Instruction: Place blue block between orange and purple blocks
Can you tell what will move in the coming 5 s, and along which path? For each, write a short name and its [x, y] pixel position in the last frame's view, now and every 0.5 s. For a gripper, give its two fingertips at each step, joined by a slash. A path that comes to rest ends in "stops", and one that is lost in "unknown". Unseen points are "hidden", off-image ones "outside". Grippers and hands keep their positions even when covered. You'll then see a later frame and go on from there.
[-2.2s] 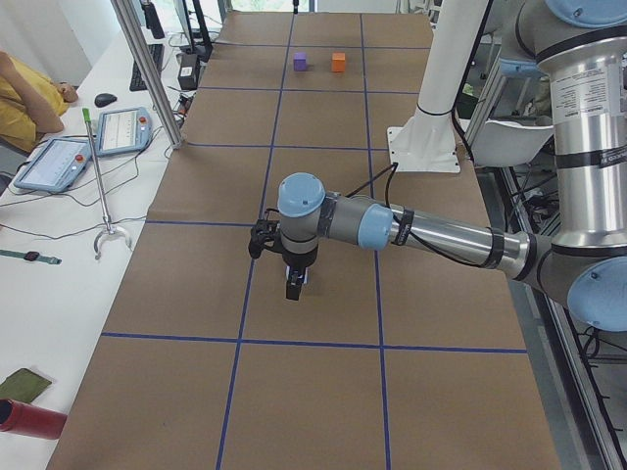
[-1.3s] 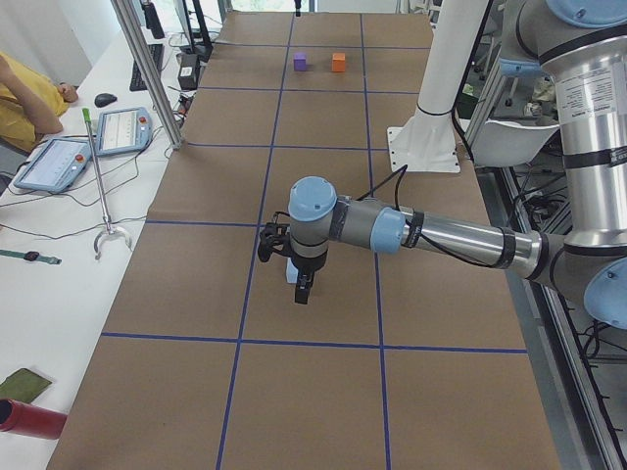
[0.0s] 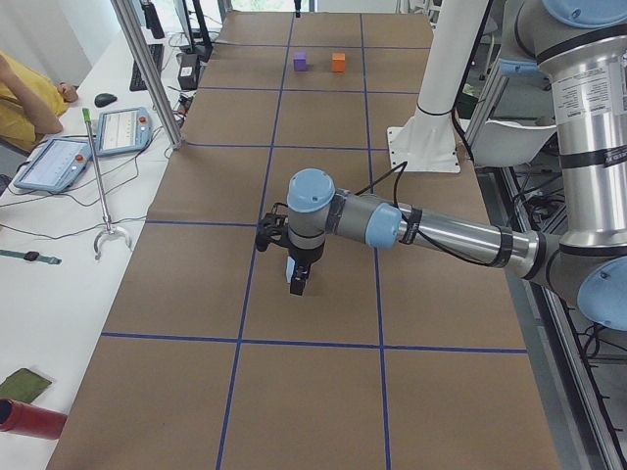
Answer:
light blue block: [297, 270] [297, 270] [297, 270] [297, 270] [297, 270] [297, 270] [297, 270] [299, 237] [301, 197] [304, 159] [308, 126]
robot's left gripper: [298, 291]/[308, 261] [300, 285]/[306, 255] [294, 274]/[298, 249] [286, 276]/[291, 253] [286, 279]/[290, 256] [290, 279]/[293, 256] [297, 279]/[299, 256] [299, 280]/[302, 260] [295, 235]/[296, 221] [310, 161]/[310, 149] [311, 124]/[310, 115]
robot's right gripper: [298, 17]/[297, 9] [298, 18]/[297, 9] [299, 18]/[298, 10] [300, 19]/[299, 12] [300, 20]/[299, 12] [300, 21]/[299, 13] [301, 22]/[300, 14] [301, 23]/[300, 15] [302, 24]/[300, 16] [302, 28]/[300, 21] [302, 32]/[299, 25]

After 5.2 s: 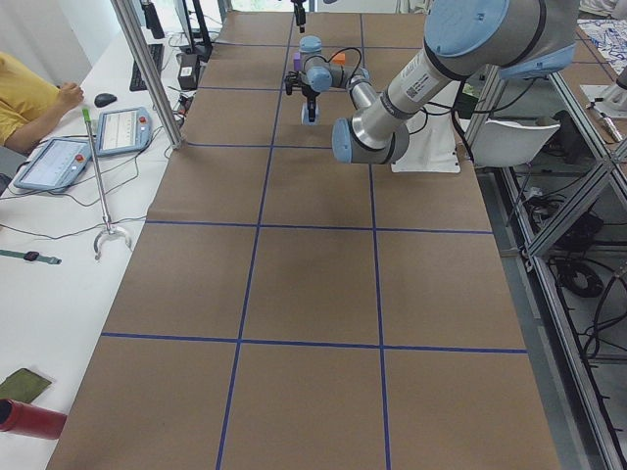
light blue block: [310, 115] [312, 116] [313, 117] [313, 117] [313, 117] [313, 117] [313, 117] [313, 117] [313, 117] [314, 94] [315, 67]
robot's left gripper: [312, 122]/[312, 113] [317, 122]/[317, 113] [313, 118]/[314, 105] [298, 115]/[297, 99] [290, 139]/[290, 120] [290, 144]/[289, 125] stops
robot's right gripper: [302, 32]/[299, 26] [303, 33]/[299, 27] [303, 36]/[299, 30] [303, 55]/[301, 49] [312, 98]/[314, 90] [321, 116]/[324, 108] [317, 118]/[319, 109] [314, 123]/[314, 112] [313, 126]/[312, 115] [306, 105]/[306, 98] [309, 65]/[310, 60]

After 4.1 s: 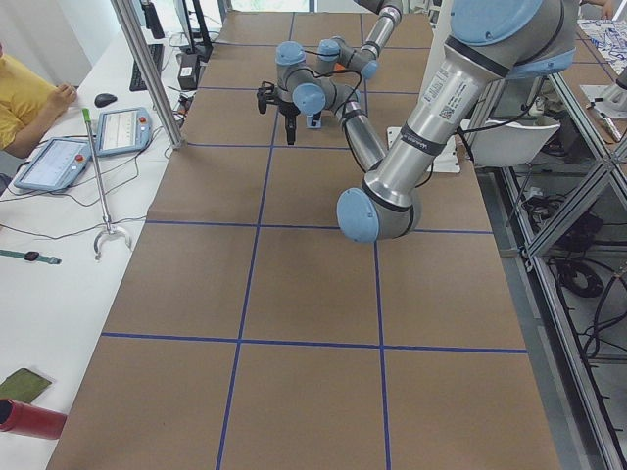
light blue block: [313, 117] [314, 91] [315, 64] [316, 52] [317, 57] [318, 61] stops
robot's right gripper: [313, 125]/[311, 115] [306, 99]/[306, 93] [310, 62]/[311, 57] [316, 56]/[317, 51] [314, 61]/[315, 56] [317, 66]/[318, 60] [319, 67]/[320, 61] [317, 67]/[317, 61] [317, 69]/[317, 62] [319, 68]/[319, 59] [318, 46]/[318, 40]

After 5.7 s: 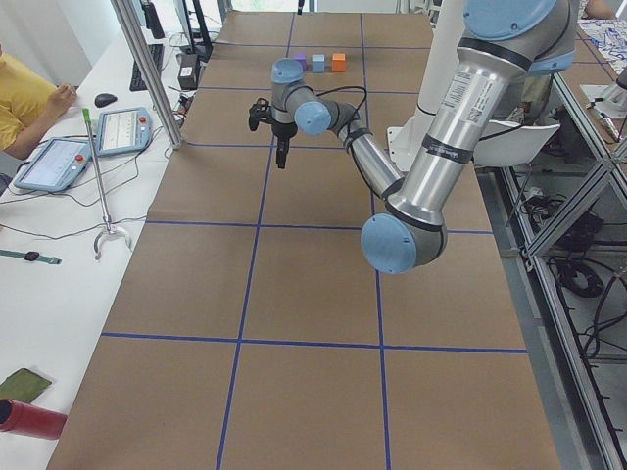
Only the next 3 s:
robot's left gripper: [281, 168]/[285, 148] [256, 244]/[269, 219] [249, 309]/[265, 278] [256, 322]/[267, 288] [263, 329]/[275, 295] [259, 319]/[272, 286] [258, 311]/[271, 278]

